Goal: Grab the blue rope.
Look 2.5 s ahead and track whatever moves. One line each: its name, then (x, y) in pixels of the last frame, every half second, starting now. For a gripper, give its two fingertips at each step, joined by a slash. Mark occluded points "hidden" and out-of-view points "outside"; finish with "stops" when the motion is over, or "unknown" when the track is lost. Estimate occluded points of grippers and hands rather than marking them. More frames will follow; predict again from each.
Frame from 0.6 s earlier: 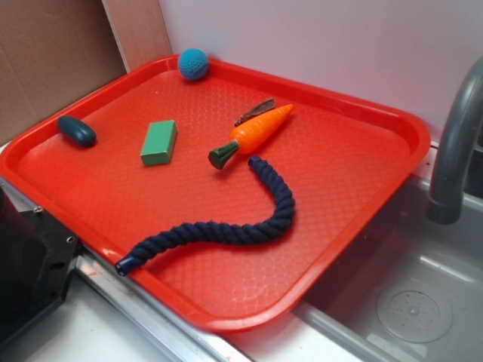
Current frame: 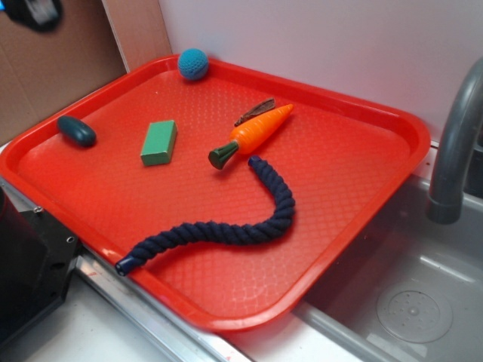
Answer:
dark blue rope: (226, 225) (226, 225) (226, 225) (230, 224) (197, 202) (128, 155)
orange toy carrot: (251, 135) (251, 135) (251, 135) (252, 135) (254, 131) (256, 126)
robot's right gripper: (21, 20)/(54, 39) (152, 142)/(175, 184) (210, 212)/(223, 260) (228, 235)/(237, 275) (215, 242)/(220, 264) (111, 122)/(121, 131)

